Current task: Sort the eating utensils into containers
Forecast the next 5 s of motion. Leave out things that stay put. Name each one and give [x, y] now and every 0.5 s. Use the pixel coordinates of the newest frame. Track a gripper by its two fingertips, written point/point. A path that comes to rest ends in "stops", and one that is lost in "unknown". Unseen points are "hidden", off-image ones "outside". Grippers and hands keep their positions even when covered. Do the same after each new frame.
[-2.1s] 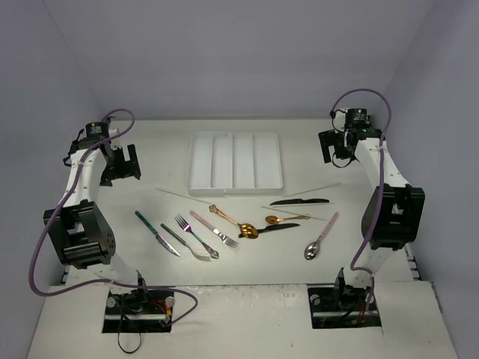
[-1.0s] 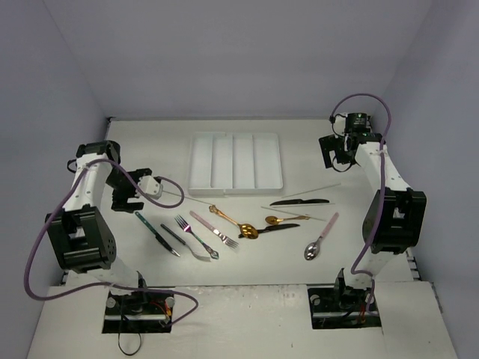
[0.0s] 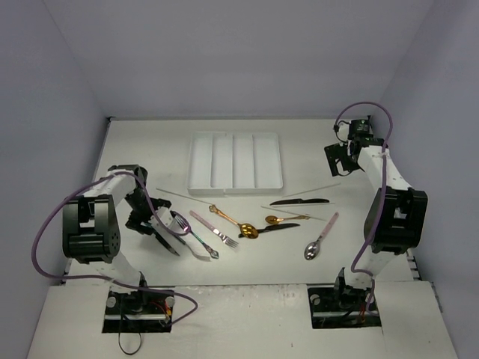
green-handled knife: [157, 233] [161, 233] [173, 232] [186, 230] [200, 190] [208, 145] [197, 158] [198, 161] [203, 164] stops
robot's left gripper: [155, 217]/[143, 234] [150, 230]/[146, 237] [154, 236]/[153, 239] [173, 233]/[172, 237] [204, 180]/[203, 183] [203, 149]/[206, 150] [194, 159]/[198, 159] [197, 161]/[200, 161] [196, 164]/[209, 164] [190, 156]/[198, 169] [181, 224]/[175, 237]

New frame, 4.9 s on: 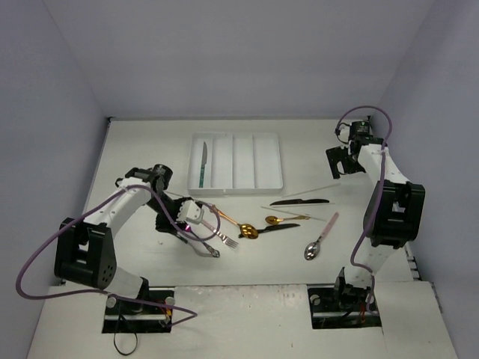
dark-handled fork: [186, 242] [186, 242] [184, 245] [187, 236] [220, 171] [219, 163] [218, 161] [219, 164] stops
robot's left gripper: [181, 220]/[176, 234] [182, 226]/[175, 239] [179, 245]/[173, 252] [178, 245]/[176, 247] [223, 151]/[224, 153] [221, 158]/[223, 158] [215, 162]/[218, 162] [213, 164]/[226, 163] [185, 161]/[202, 161] [172, 196]/[187, 198] [214, 204]/[212, 218]
robot's right gripper: [338, 177]/[364, 170] [337, 182]/[363, 175] [338, 184]/[363, 177] [338, 183]/[364, 175] [339, 183]/[365, 176] [340, 183]/[367, 176] [342, 184]/[369, 178] [342, 184]/[369, 178] [341, 184]/[368, 178] [326, 179]/[351, 170] [327, 185]/[352, 176]

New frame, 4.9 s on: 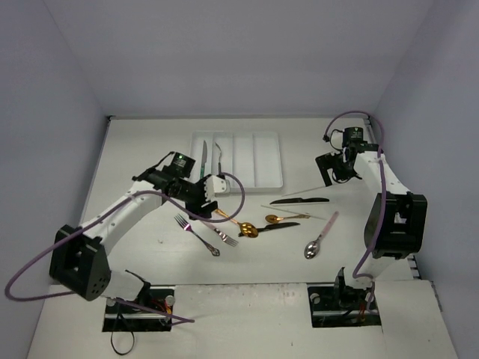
pink-handled fork: [215, 230] [215, 230] [215, 230] [221, 212] [230, 187] [225, 160] [225, 162] stops
robot's left gripper: [209, 202]/[210, 216] [213, 220]/[204, 231] [212, 224]/[203, 234] [210, 229]/[208, 232] [228, 194]/[227, 198] [220, 166]/[223, 167] [220, 164]/[223, 164] [219, 165]/[229, 163] [206, 164]/[217, 163] [172, 192]/[178, 193] [177, 207]/[182, 208]
robot's right gripper: [327, 185]/[351, 176] [333, 187]/[359, 178] [335, 189]/[361, 180] [338, 189]/[364, 181] [338, 189]/[364, 182] [338, 190]/[364, 182] [339, 190]/[366, 183] [341, 191]/[368, 185] [341, 191]/[368, 184] [336, 188]/[362, 181] [332, 187]/[357, 180]

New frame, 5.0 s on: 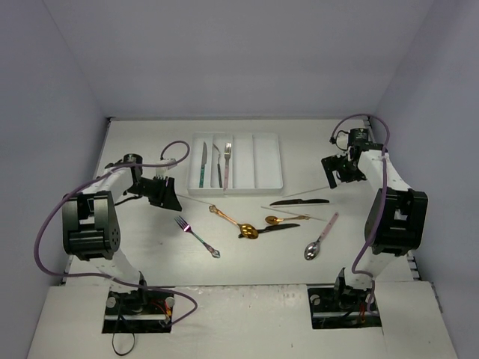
iridescent fork: [197, 236] [197, 236] [197, 236] [195, 219] [200, 163] [213, 155] [218, 164] [220, 165] [222, 166] [216, 165] [216, 165]
robot's left gripper: [178, 208]/[182, 209] [176, 213]/[180, 215] [180, 218]/[182, 219] [179, 200]/[180, 201] [197, 140]/[197, 142] [209, 132]/[209, 134] [215, 141]/[214, 143] [221, 139]/[219, 148] [220, 130]/[222, 148] [168, 106]/[188, 118] [172, 146]/[191, 158]
robot's right gripper: [332, 187]/[357, 180] [332, 187]/[357, 180] [333, 187]/[358, 180] [333, 187]/[359, 179] [334, 188]/[359, 179] [335, 188]/[360, 180] [335, 188]/[361, 180] [336, 189]/[361, 181] [337, 189]/[362, 181] [336, 195]/[358, 185] [338, 232]/[330, 210]

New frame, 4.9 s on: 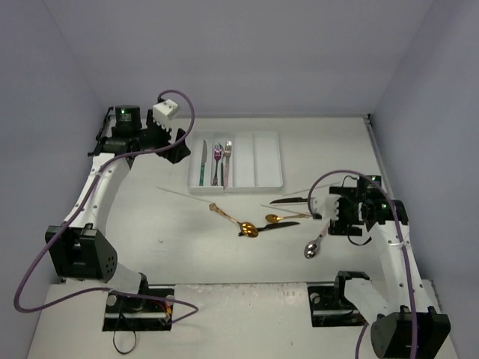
pink-handled spoon: [320, 238] [320, 238] [320, 238] [321, 238] [321, 223] [273, 154] [242, 144] [244, 157] [241, 160] stops
robot's left gripper: [171, 139]/[190, 153] [169, 153]/[188, 165] [168, 154]/[188, 165] [166, 155]/[186, 165] [166, 152]/[185, 163] [144, 152]/[170, 155] [114, 163]/[142, 159] [114, 166]/[142, 162] [114, 166]/[142, 162] [124, 163]/[151, 160] [227, 185]/[231, 201]
robot's right gripper: [345, 226]/[346, 200] [331, 246]/[318, 228] [328, 245]/[316, 228] [326, 242]/[319, 233] [321, 228]/[319, 225] [268, 142]/[270, 139] [240, 145]/[243, 144] [241, 157]/[244, 158] [237, 159]/[249, 160] [235, 195]/[237, 189] [287, 175]/[291, 170]

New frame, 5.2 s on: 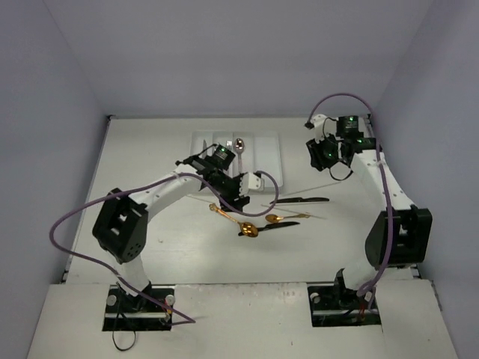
large gold spoon: [236, 223] [236, 223] [236, 223] [239, 218] [246, 144] [238, 147] [240, 149] [243, 163] stops
robot's left gripper: [242, 201]/[241, 213] [238, 213]/[234, 223] [233, 219]/[230, 225] [236, 217]/[235, 219] [242, 143]/[244, 145] [237, 148]/[239, 148] [240, 150]/[242, 150] [237, 150]/[251, 154] [243, 206]/[248, 219] [254, 225]/[257, 239] [260, 226]/[262, 234]
robot's right gripper: [311, 166]/[318, 161] [332, 170]/[341, 167] [335, 170]/[345, 167] [334, 170]/[344, 168] [331, 173]/[340, 170] [333, 171]/[342, 168] [336, 171]/[346, 169] [337, 171]/[347, 169] [338, 176]/[348, 174] [346, 180]/[356, 178] [348, 182]/[359, 180]

